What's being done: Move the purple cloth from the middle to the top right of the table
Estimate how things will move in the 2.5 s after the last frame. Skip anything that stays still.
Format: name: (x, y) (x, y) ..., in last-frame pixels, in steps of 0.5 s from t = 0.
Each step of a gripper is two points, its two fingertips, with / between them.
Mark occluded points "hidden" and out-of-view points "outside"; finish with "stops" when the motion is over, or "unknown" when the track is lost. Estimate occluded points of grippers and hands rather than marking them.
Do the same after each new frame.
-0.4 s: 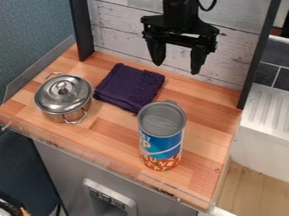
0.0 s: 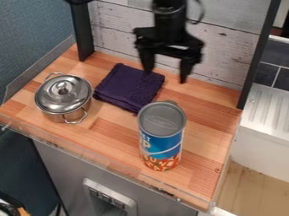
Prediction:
purple cloth: (129, 88) (129, 88) (129, 88) (137, 90) (177, 101) (208, 109)
black robot gripper: (149, 74)/(182, 83) (121, 81)/(153, 89) (112, 84)/(140, 94) (129, 86)/(155, 97) (169, 98)/(198, 110) (200, 108)/(232, 120)

